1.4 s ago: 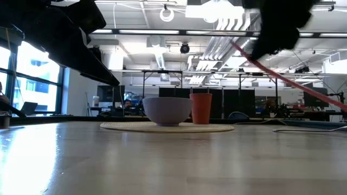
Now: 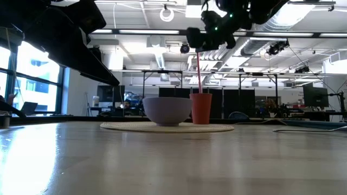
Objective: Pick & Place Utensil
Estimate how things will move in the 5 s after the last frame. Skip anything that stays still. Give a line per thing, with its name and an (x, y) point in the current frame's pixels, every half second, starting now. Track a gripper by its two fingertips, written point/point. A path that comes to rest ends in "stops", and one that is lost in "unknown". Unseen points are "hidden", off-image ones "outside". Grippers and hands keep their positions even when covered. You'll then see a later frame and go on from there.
red straw: (200, 85) (204, 86) (208, 86) stops
metal spoon: (321, 130) (321, 130) (321, 130) (321, 130) (321, 130) (321, 130) (321, 130) (321, 130) (322, 130) (314, 124) (280, 97)
robot's left gripper: (118, 83)/(110, 77) (118, 83)/(110, 77) (118, 83)/(111, 78) (118, 83)/(110, 77) (118, 83)/(110, 77) (118, 84)/(110, 77) (119, 82)/(111, 75) (126, 73)/(122, 62) (125, 74)/(121, 63) (125, 74)/(116, 63) (130, 48)/(116, 47)
robot's right gripper: (196, 51)/(197, 51) (197, 62)/(202, 62) (200, 52)/(209, 52) (203, 30)/(211, 32) (246, 30)/(246, 39) (338, 91)/(330, 89) outside/(342, 114) (342, 135)/(337, 131) (339, 135)/(337, 133) (329, 132)/(328, 132) (281, 100)/(281, 100)

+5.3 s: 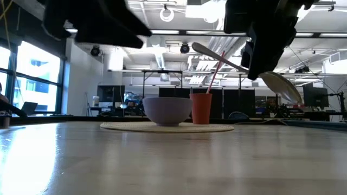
metal spoon: (249, 72) (244, 70) (241, 63) (241, 58) (242, 53) (242, 50) (240, 49) (239, 45) (211, 48) (176, 71) (165, 94)
robot's left gripper: (151, 34)/(143, 45) (192, 33)/(187, 45) (201, 34)/(194, 40) (204, 27)/(200, 31) (203, 28)/(201, 29) (204, 22)/(203, 23) (207, 18)/(203, 19) (207, 12)/(207, 12) (176, 16)/(176, 16) (159, 58)/(159, 58) (146, 81)/(146, 81)
robot's right gripper: (252, 76)/(251, 77) (248, 74)/(247, 75) (247, 69)/(246, 70) (244, 63)/(243, 64) (245, 56)/(244, 57) (245, 56)/(243, 57) (243, 55)/(241, 56) (242, 49)/(240, 50) (207, 13)/(203, 20) (209, 4)/(205, 12) (208, 17)/(205, 24)

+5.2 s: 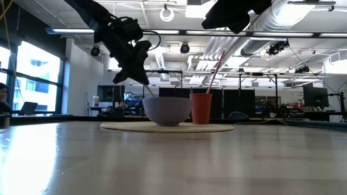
robot's left gripper: (147, 84)/(147, 84) (147, 92)/(147, 92) (145, 93)/(147, 91) (142, 84)/(146, 80) (125, 68)/(129, 65) (120, 60)/(123, 56) stops
robot's right gripper: (208, 18)/(205, 25) (207, 18)/(204, 25) (207, 19)/(204, 25) (207, 16)/(204, 23) (217, 8)/(217, 12) (222, 26)/(225, 28) (239, 53)/(248, 55) (248, 87)/(258, 89) (257, 112)/(267, 112) (257, 116)/(266, 115) (262, 118)/(268, 116)

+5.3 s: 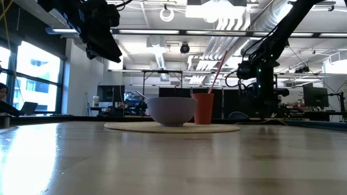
metal fork: (262, 122) (263, 122) (263, 122) (263, 122) (265, 119) (269, 113) (265, 86) (267, 49) (255, 31) (247, 6) (207, 1)
robot's left gripper: (120, 61)/(121, 56) (120, 61)/(121, 55) (120, 61)/(121, 55) (120, 61)/(121, 55) (122, 59)/(123, 53) (121, 60)/(122, 53) (121, 60)/(122, 55) (119, 59)/(120, 54) (111, 38)/(108, 30) (123, 14)/(117, 5) outside
robot's right gripper: (263, 119)/(269, 117) (268, 126)/(272, 123) (268, 123)/(271, 121) (270, 122)/(270, 121) (270, 119)/(270, 119) (278, 114)/(278, 114) (272, 89)/(272, 89) (272, 54)/(272, 54) (260, 38)/(260, 38) (247, 12)/(247, 12) (208, 2)/(208, 2)

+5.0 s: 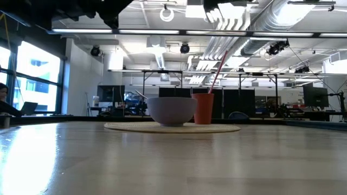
metal fork: (207, 1) (171, 6) (171, 8) (171, 7) (171, 18) (172, 45) (173, 73) (172, 93) (171, 99) (169, 105) (169, 106)
robot's left gripper: outside outside outside outside outside (170, 21)/(170, 21) (174, 65)/(174, 65) (174, 81)/(174, 81) (170, 89)/(170, 89) (166, 92)/(169, 90) (160, 94)/(167, 89)
robot's right gripper: (208, 2)/(208, 2) (172, 11)/(172, 11) (172, 14)/(172, 14) (172, 15)/(172, 15) (173, 14)/(173, 15) (182, 1)/(188, 3) (186, 15)/(190, 18) (189, 22)/(193, 26) stops

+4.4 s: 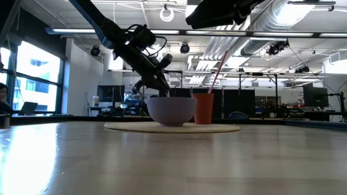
robot's left gripper: (167, 91)/(169, 90) (163, 93)/(169, 89) (150, 87)/(159, 82) (128, 53)/(132, 48) (104, 19)/(104, 19) (86, 6)/(86, 6) (92, 9)/(92, 9) (93, 11)/(93, 11) (92, 24)/(92, 24) (92, 28)/(92, 28) (90, 37)/(90, 37)
robot's right gripper: (189, 22)/(193, 26) (189, 22)/(193, 26) (189, 21)/(193, 25) (189, 20)/(192, 24) (178, 0)/(181, 5) outside outside outside outside outside/(266, 4) (281, 15)/(272, 23)

